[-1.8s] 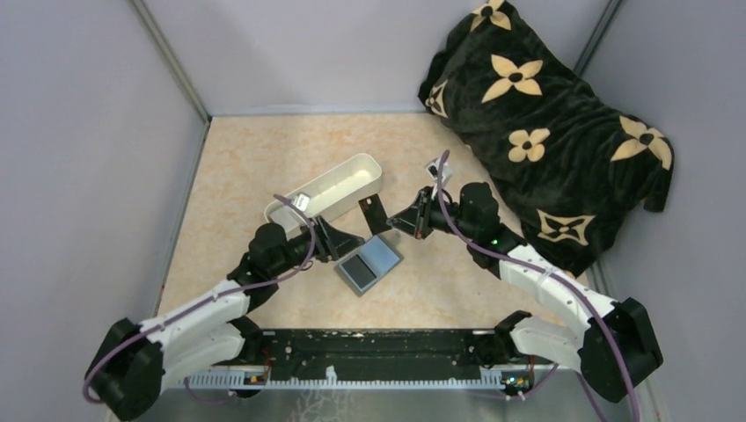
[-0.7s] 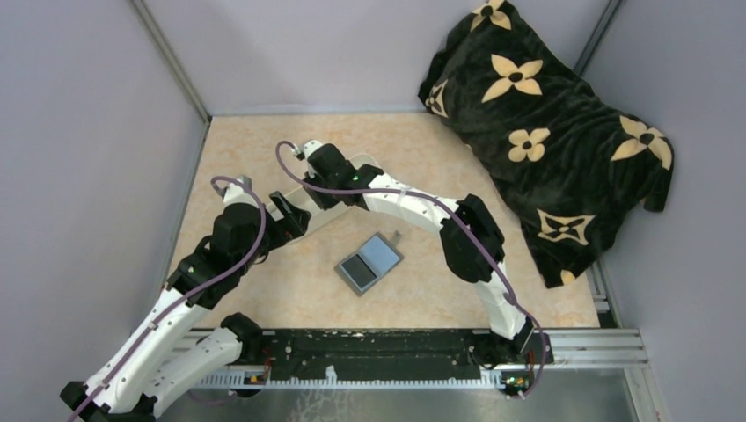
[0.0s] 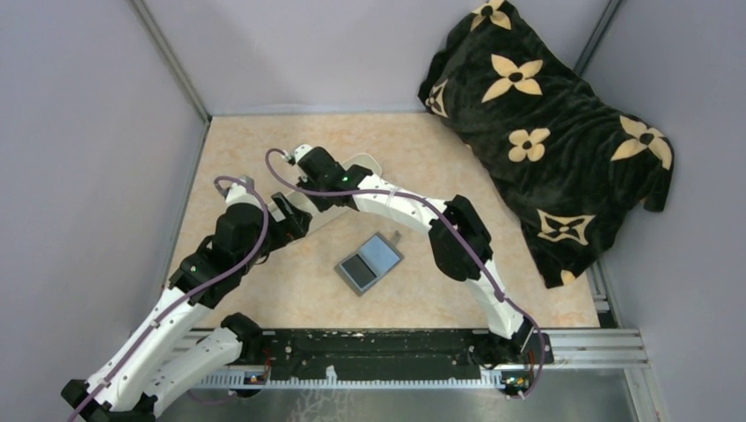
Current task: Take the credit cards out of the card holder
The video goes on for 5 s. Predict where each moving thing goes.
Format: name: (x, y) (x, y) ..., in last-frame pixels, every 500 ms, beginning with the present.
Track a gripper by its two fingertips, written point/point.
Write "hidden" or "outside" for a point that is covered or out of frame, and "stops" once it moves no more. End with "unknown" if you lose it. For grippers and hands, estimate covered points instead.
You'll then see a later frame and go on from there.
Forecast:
robot's left gripper: (280, 227)/(308, 215) (283, 231)/(311, 220) (283, 231)/(311, 220) (282, 231)/(311, 221) (281, 232)/(310, 222) (281, 235)/(310, 225) (280, 236)/(310, 226) (285, 233)/(314, 223) (304, 235)/(329, 228) (342, 264)/(364, 261) (343, 281)/(364, 275)
robot's right gripper: (318, 202)/(318, 202) (307, 200)/(307, 200) (312, 206)/(312, 206) (308, 210)/(308, 210) (303, 211)/(303, 211) (299, 218)/(302, 215) (298, 217)/(301, 214) (305, 203)/(309, 200) (364, 206)/(366, 205) (384, 229)/(384, 229) (369, 244)/(369, 244)

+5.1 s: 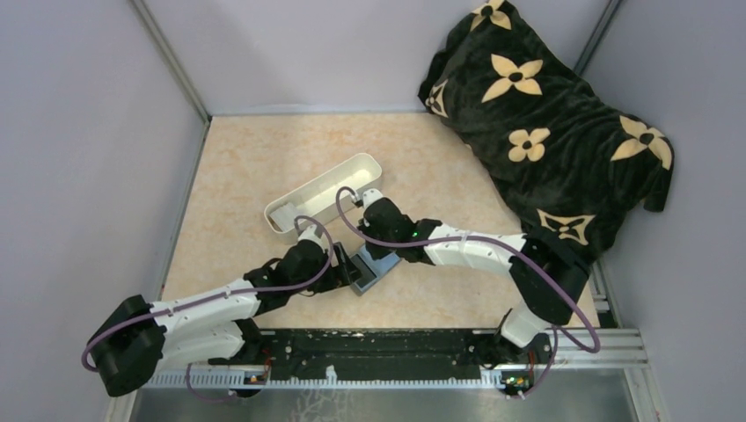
robot's left gripper: (340, 279)/(363, 272) (334, 268)/(357, 260) (332, 266)/(355, 258) (333, 274)/(356, 266) (343, 269)/(364, 261) (347, 269)/(368, 261) (353, 263)/(373, 257) (359, 266)/(376, 262) stops
robot's right gripper: (367, 247)/(367, 247) (367, 251)/(368, 251) (387, 238)/(387, 238) (394, 240)/(395, 240) (402, 248)/(402, 248) (410, 256)/(410, 256) (397, 235)/(397, 235) (385, 244)/(385, 244) (376, 246)/(376, 246) (372, 260)/(378, 258) (367, 261)/(373, 259)

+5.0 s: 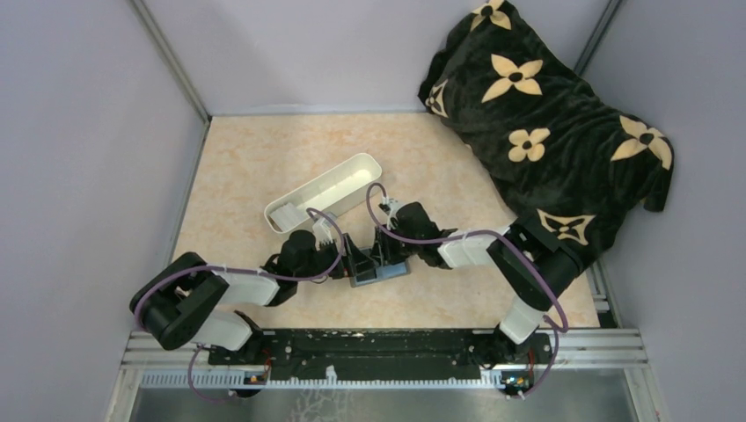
robot's left gripper: (361, 266)/(378, 263) (362, 266)/(378, 264) (357, 268)/(375, 265) (343, 269)/(364, 268) (345, 267)/(366, 265) (343, 265)/(363, 264) (354, 276)/(371, 276) stops

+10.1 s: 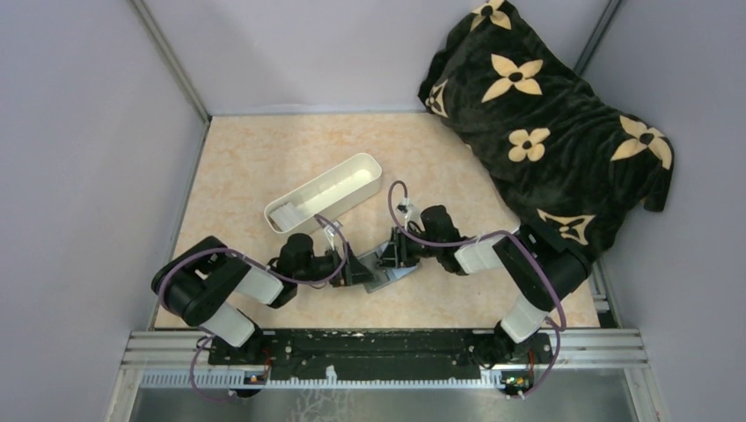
plain black card: (374, 269) (375, 270) (378, 272) (379, 272) (383, 271) (387, 270) (393, 268) (396, 265) (400, 260) (400, 249) (383, 255)
robot's left gripper: (366, 279)/(378, 277) (368, 278)/(379, 277) (369, 277)/(381, 275) (370, 277)/(380, 275) (370, 276)/(380, 273) (370, 275)/(380, 271) (370, 273)/(379, 269) (369, 273)/(379, 269) (368, 272)/(378, 268) (362, 270)/(374, 267) (366, 260)/(373, 260)
robot's right gripper: (374, 265)/(379, 264) (375, 270)/(380, 269) (372, 277)/(377, 275) (373, 279)/(377, 277) (376, 278)/(381, 277) (383, 276)/(388, 275) (390, 270)/(396, 270) (395, 269)/(395, 269) (402, 262)/(402, 262) (402, 252)/(402, 252) (384, 258)/(384, 258)

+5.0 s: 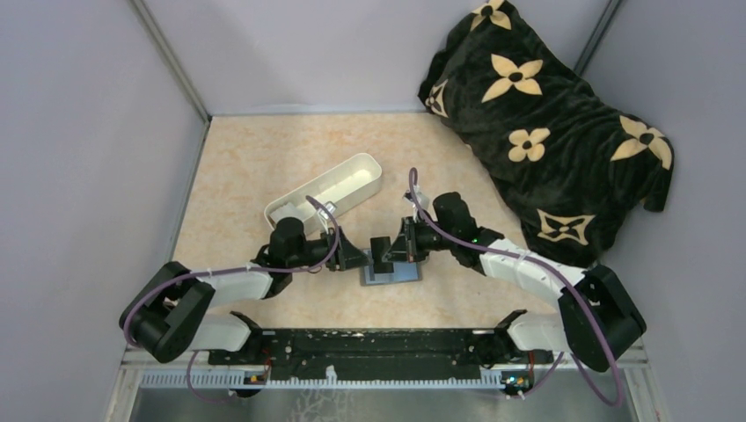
plain black card: (381, 255) (375, 255) (376, 254) (377, 252) (379, 253) (380, 255) (379, 257) (379, 257) (379, 258) (372, 236) (358, 196)
robot's left gripper: (367, 259)/(373, 260) (368, 257)/(368, 257) (369, 255)/(369, 255) (368, 252)/(368, 252) (371, 251)/(371, 251) (371, 254)/(371, 254) (371, 257)/(371, 257) (371, 257)/(371, 257) (371, 258)/(371, 258) (363, 258)/(363, 259) (334, 219)/(341, 226)
robot's right gripper: (382, 258)/(383, 258) (376, 259)/(376, 259) (373, 259)/(376, 258) (374, 258)/(377, 257) (375, 259)/(378, 257) (379, 260)/(382, 258) (382, 260)/(385, 259) (384, 259)/(385, 258) (385, 260)/(385, 259) (381, 239)/(381, 239) (362, 195)/(362, 195)

